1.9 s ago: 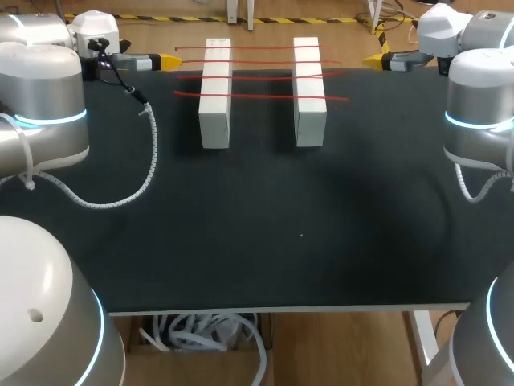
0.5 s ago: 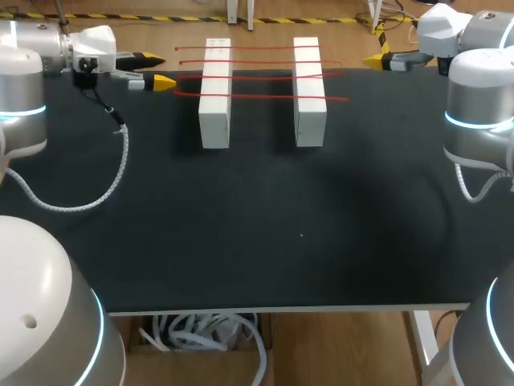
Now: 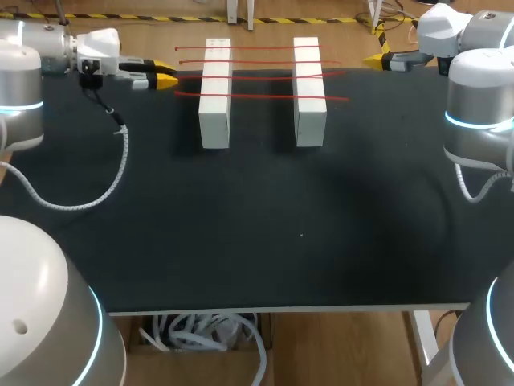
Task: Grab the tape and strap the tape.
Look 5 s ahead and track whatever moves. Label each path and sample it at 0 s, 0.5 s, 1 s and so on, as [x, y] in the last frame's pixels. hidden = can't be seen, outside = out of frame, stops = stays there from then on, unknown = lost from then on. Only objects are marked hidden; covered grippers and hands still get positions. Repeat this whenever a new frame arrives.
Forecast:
red cable tie: [261, 96] [261, 96] [261, 96] [261, 96] [262, 96] [262, 96] [262, 96] [262, 96] [262, 95] [264, 88] [268, 76]
robot's left gripper: [170, 74] [174, 77] [182, 87] [175, 90] [176, 89] [176, 89] [175, 90] [175, 92] [176, 92] [178, 92] [179, 64]

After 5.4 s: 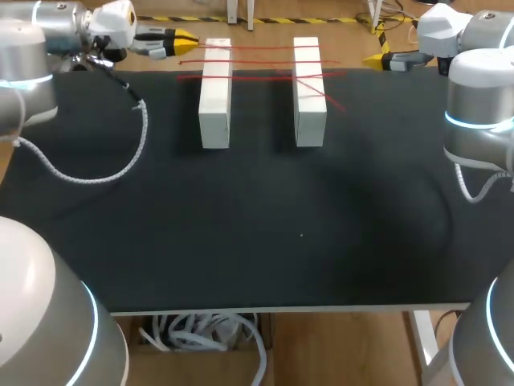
red cable tie: [271, 66] [280, 43] [284, 22] [285, 24] [308, 19] [302, 16] [312, 22] stops
robot's left gripper: [191, 41] [203, 17] [205, 7] [206, 7] outside outside [228, 2] stops
robot's right gripper: [390, 42] [390, 42] [390, 42] [390, 42] [390, 42] [390, 42] [390, 42] [390, 42] [390, 42] [386, 39] [386, 31]

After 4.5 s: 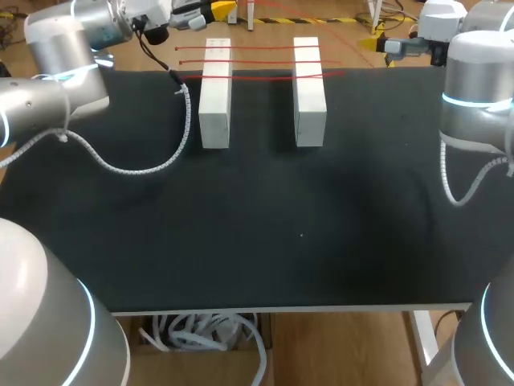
robot's right gripper: [386, 39] [386, 31] [385, 27] [386, 27] [387, 40] [373, 40] [370, 31] [367, 35] [365, 36] [366, 39] [373, 43]

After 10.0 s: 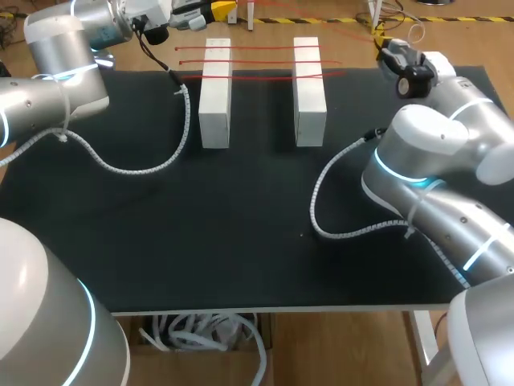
red cable tie: [308, 16] [312, 6] [316, 6] [321, 6] [324, 5] [327, 5] [331, 5] [335, 6] [336, 6] stops
robot's left gripper: [229, 1] [233, 0] [235, 0] [256, 10] [260, 1] outside outside [277, 1] outside stops

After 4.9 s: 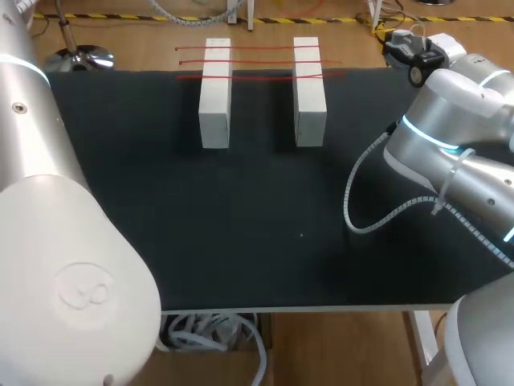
red cable tie: [337, 6] [345, 20] [353, 34] [361, 48] [356, 47] [356, 44] [356, 41] [354, 40] [352, 38] [347, 37] [345, 39]
robot's right gripper: [380, 37] [381, 40] [397, 34] [398, 31] [399, 29] [392, 13] [386, 12] [391, 12] outside outside [357, 1]

